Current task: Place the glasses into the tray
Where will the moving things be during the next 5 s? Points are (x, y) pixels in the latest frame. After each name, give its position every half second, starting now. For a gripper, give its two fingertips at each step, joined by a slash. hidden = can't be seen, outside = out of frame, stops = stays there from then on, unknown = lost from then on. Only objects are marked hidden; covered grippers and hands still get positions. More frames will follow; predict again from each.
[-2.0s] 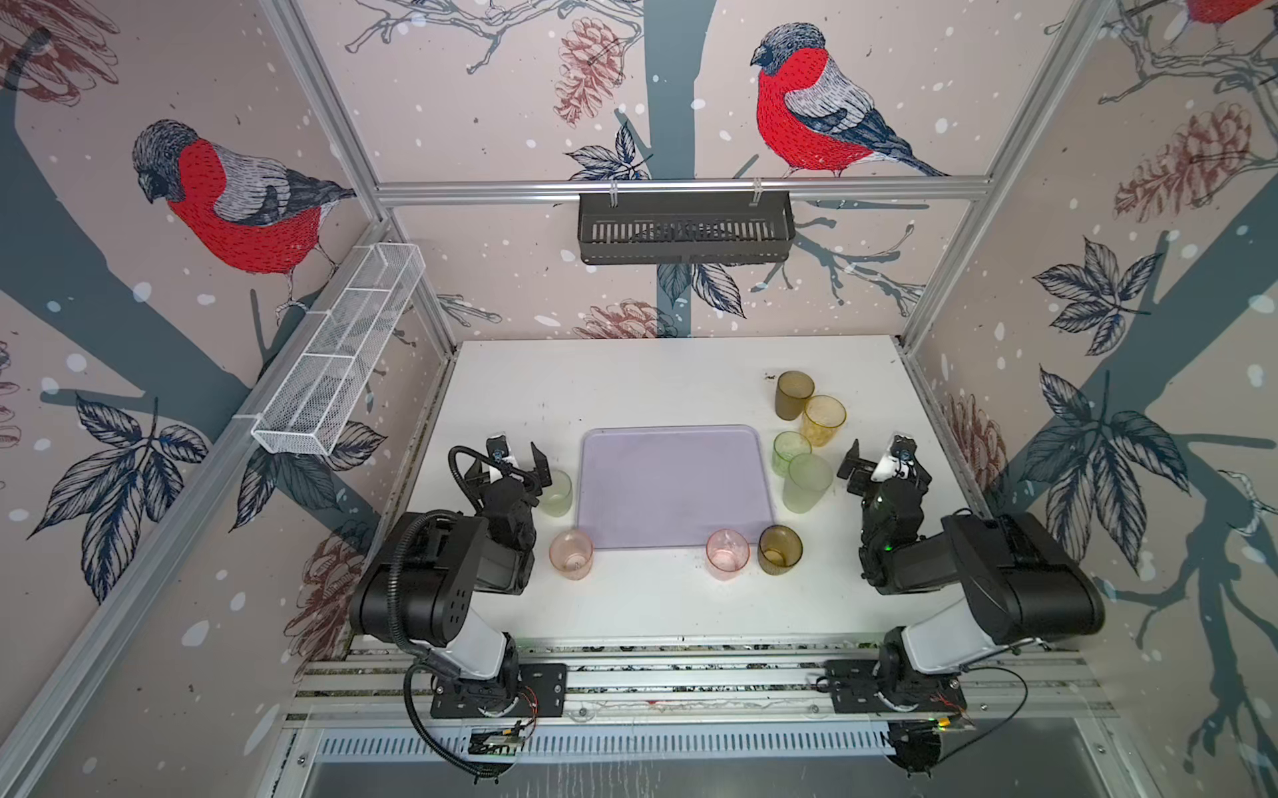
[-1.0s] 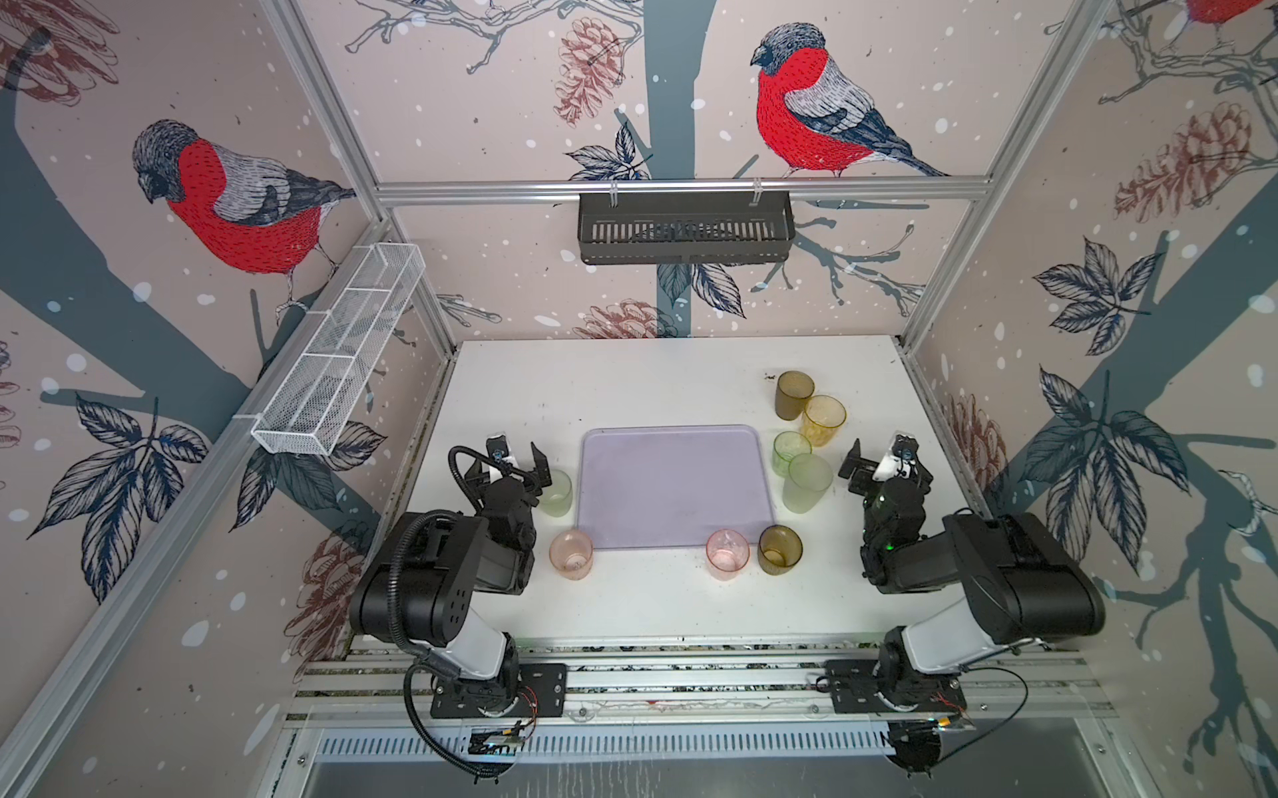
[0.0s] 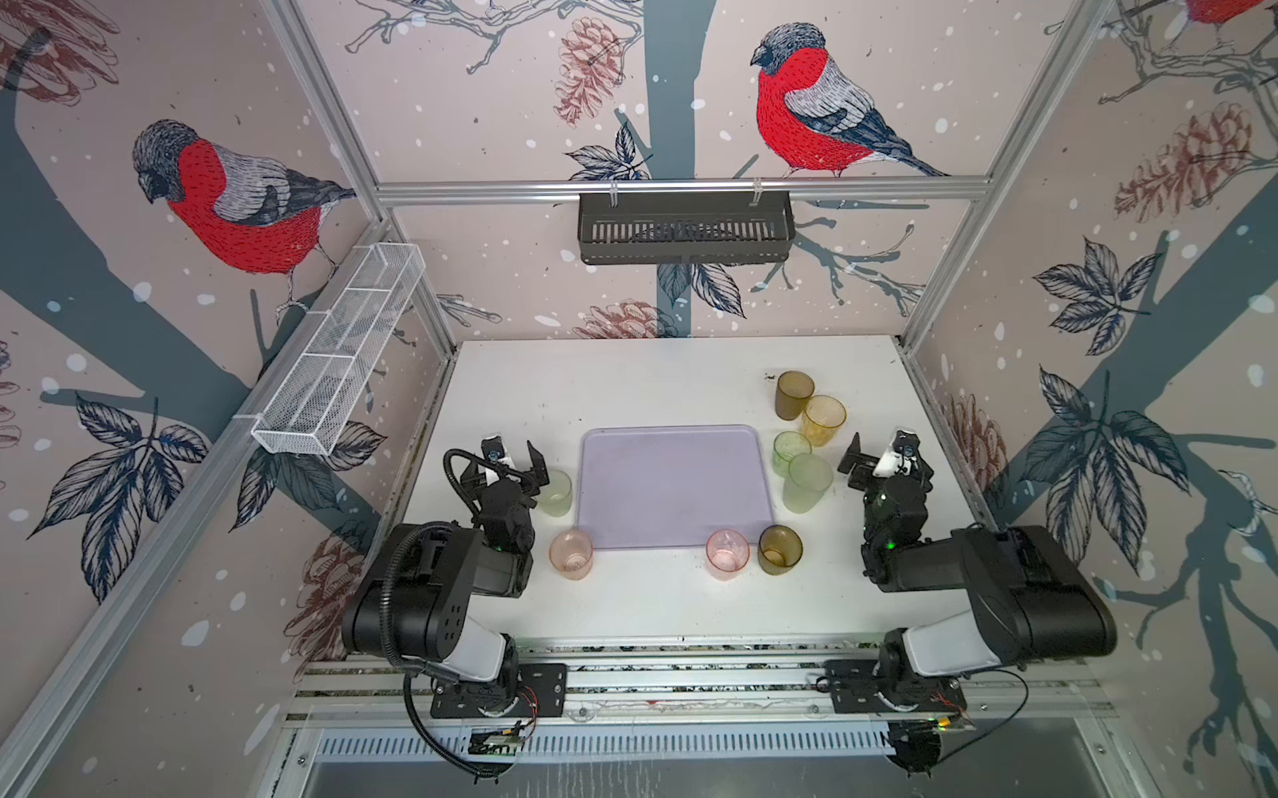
robot's left gripper: (476, 457)/(526, 444) (458, 435)/(511, 417) (481, 425)/(533, 408) (504, 430)/(554, 410) (534, 469)/(586, 449) (571, 503)/(619, 490) (591, 532)/(622, 526) (590, 538)/(617, 534) (584, 547)/(609, 543) (584, 553)/(605, 550) (585, 557)/(601, 555)
robot's right gripper: (858, 433)/(909, 446) (855, 421)/(908, 434) (853, 400)/(909, 419) (837, 383)/(895, 398) (780, 402)/(833, 398) (732, 436)/(778, 417) (721, 454)/(763, 431) stops

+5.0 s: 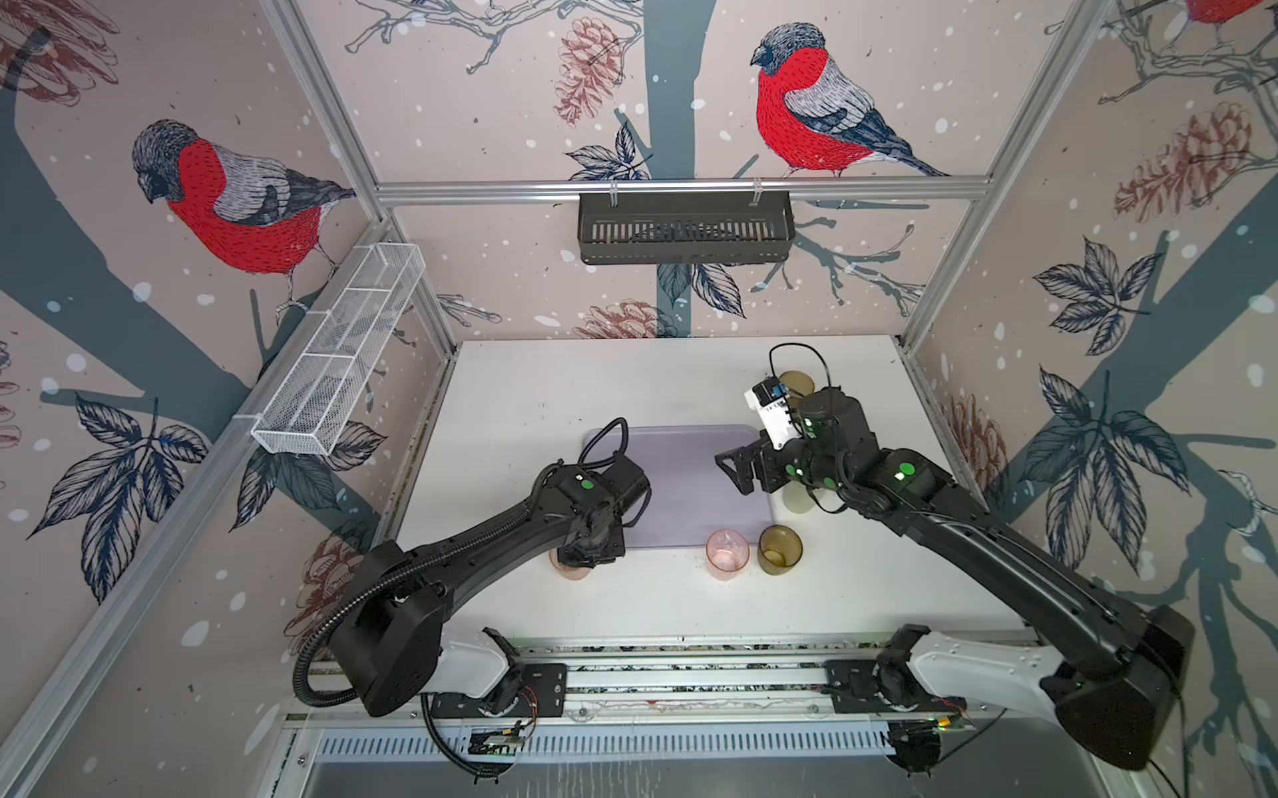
pink glass: (571, 555) (571, 555) (571, 557) (573, 556) (575, 555) (587, 536) (604, 502) (608, 467) (605, 460) stops
robot's left gripper: (585, 557)/(601, 555) (587, 557)/(599, 556) (588, 558)/(596, 557) (591, 558)/(595, 557) (595, 555)/(598, 555) (607, 534)/(610, 534) (628, 498)/(632, 498) (625, 461)/(628, 461) (620, 451)/(623, 451) stops
robot's right gripper: (717, 458)/(757, 436) (716, 457)/(757, 435) (717, 457)/(757, 435) (717, 456)/(757, 434) (719, 452)/(759, 430) (723, 452)/(764, 432) (728, 453)/(768, 433) (729, 451)/(770, 433) (729, 450)/(769, 431) (723, 468)/(759, 442) (700, 490)/(729, 452)

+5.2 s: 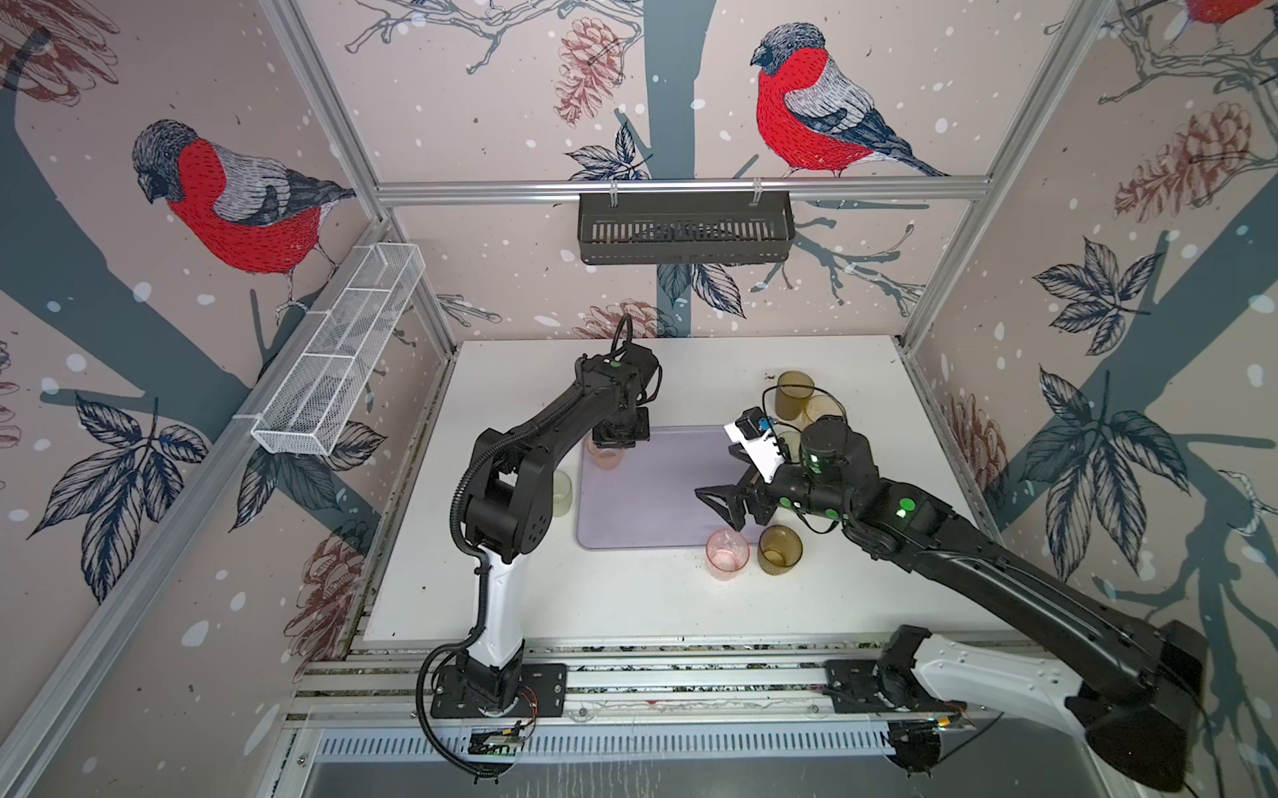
robot's left gripper: (623, 446)/(625, 446) (621, 449)/(624, 449) (620, 451)/(624, 450) (616, 452)/(626, 452) (611, 445)/(628, 444) (608, 435)/(631, 433) (621, 459)/(651, 458) (621, 476)/(654, 476) (615, 496)/(654, 496) (590, 514)/(628, 513) (563, 488)/(600, 480)
robot's right gripper: (697, 492)/(727, 453) (694, 494)/(723, 454) (693, 494)/(723, 454) (693, 494)/(723, 453) (694, 493)/(725, 452) (695, 479)/(728, 441) (721, 481)/(763, 448) (750, 526)/(796, 506) (720, 564)/(769, 539) (703, 567)/(752, 541) (713, 503)/(758, 483)

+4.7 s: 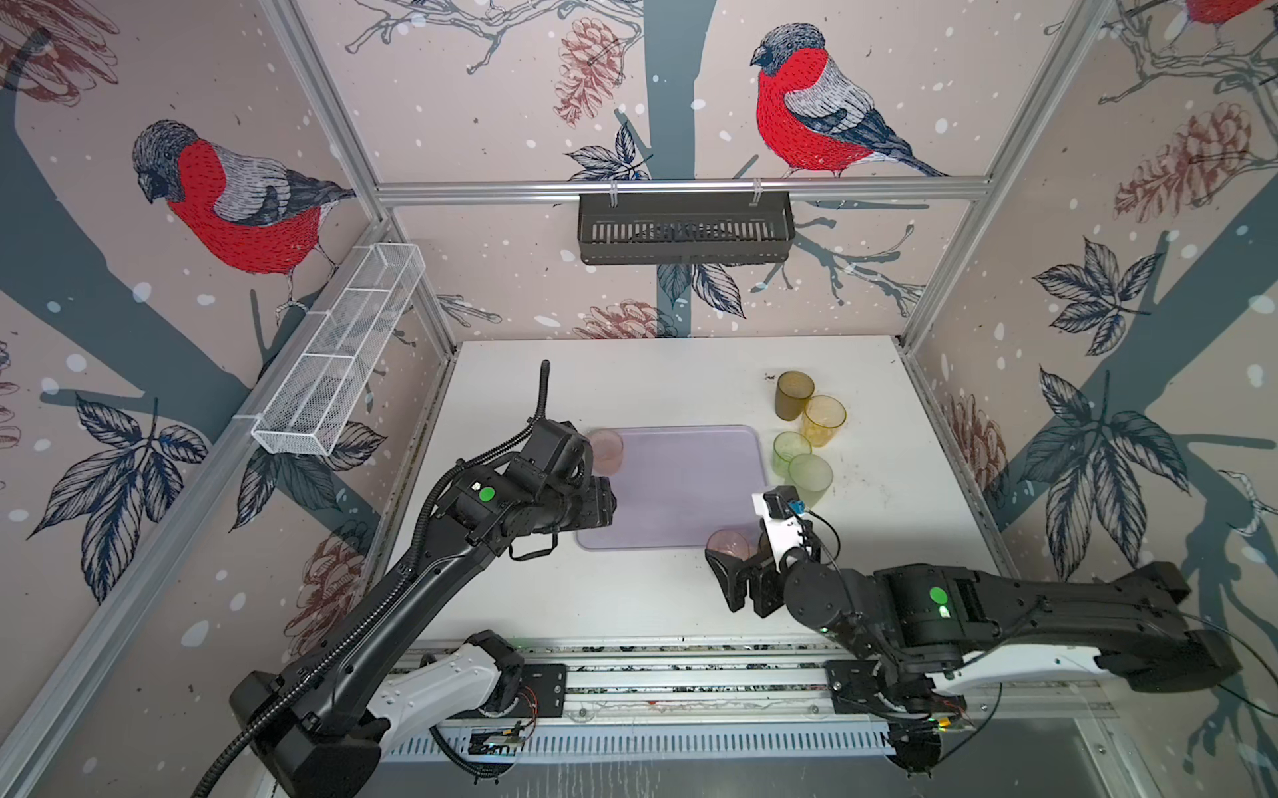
robot's left gripper: (577, 508)/(615, 503) (556, 487)/(593, 477) (533, 494)/(567, 481) (517, 496)/(549, 484) (525, 499)/(548, 490) (529, 501)/(544, 496) stops
robot's right gripper: (705, 553)/(754, 528) (705, 495)/(747, 471) (690, 498)/(722, 464) (684, 493)/(715, 459) stops

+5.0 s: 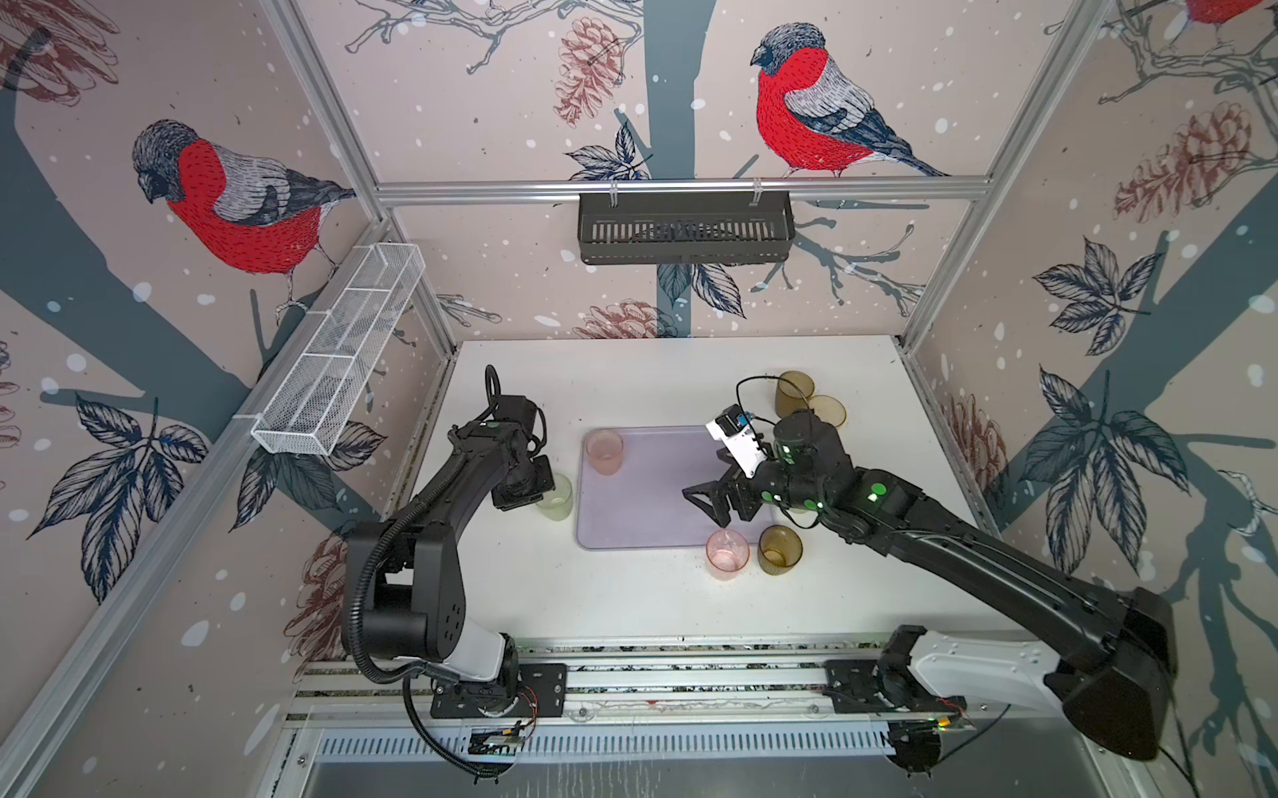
pale green glass: (553, 495) (553, 491) (561, 491) (570, 491) (581, 497) (593, 503) stops
robot's left gripper: (534, 499)/(537, 498) (533, 496)/(536, 495) (536, 494)/(539, 493) (551, 491)/(554, 490) (562, 497)/(565, 496) (575, 503)/(578, 502) stops

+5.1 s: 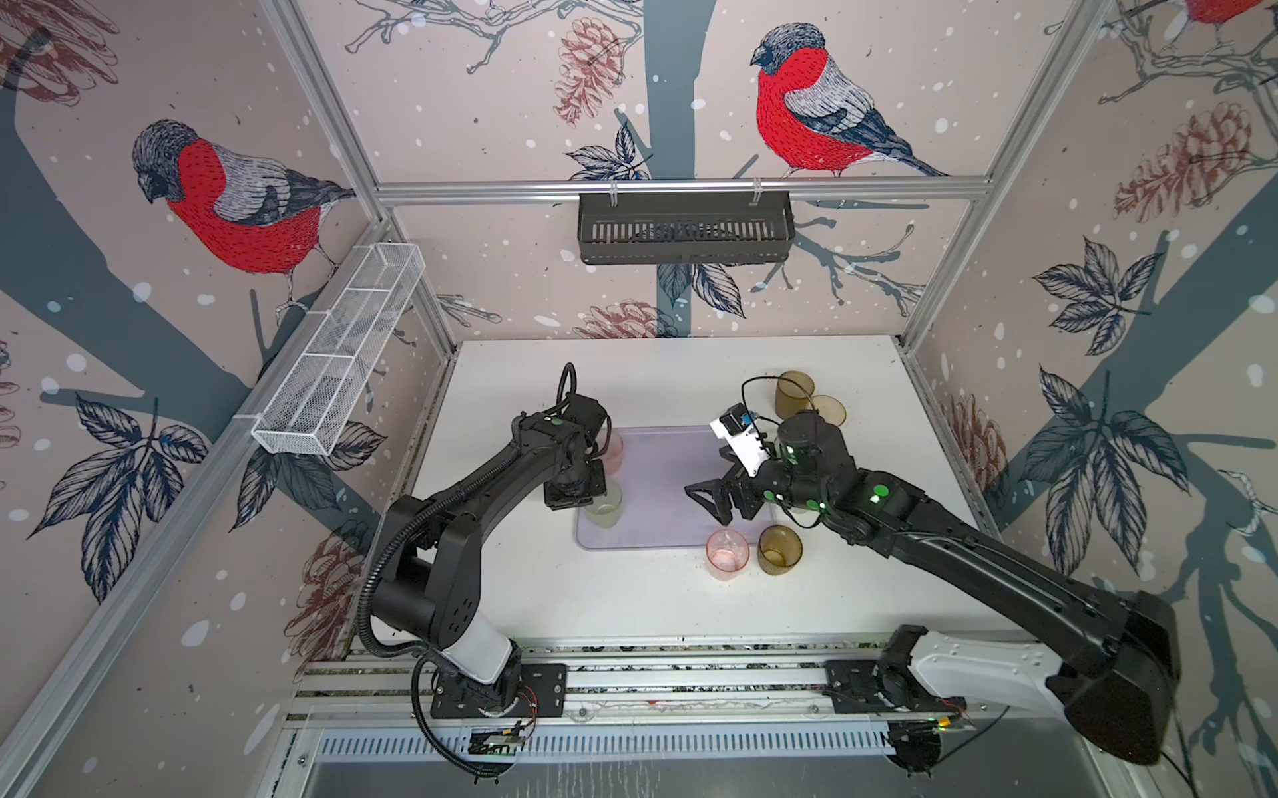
robot's left gripper: (584, 503)/(586, 502) (583, 503)/(587, 502) (580, 504)/(591, 502) (571, 501)/(592, 496) (564, 492)/(591, 485) (564, 488)/(593, 479) (577, 490)/(609, 483) (581, 490)/(622, 485) (601, 463)/(647, 456) (664, 451)/(711, 453) (684, 448)/(730, 457)
robot's right gripper: (687, 488)/(718, 454) (687, 488)/(718, 453) (687, 488)/(718, 453) (687, 482)/(718, 447) (687, 477)/(720, 446) (682, 464)/(717, 437) (680, 444)/(722, 425) (694, 426)/(741, 413) (738, 419)/(784, 413) (789, 428)/(838, 431) (820, 445)/(868, 450)

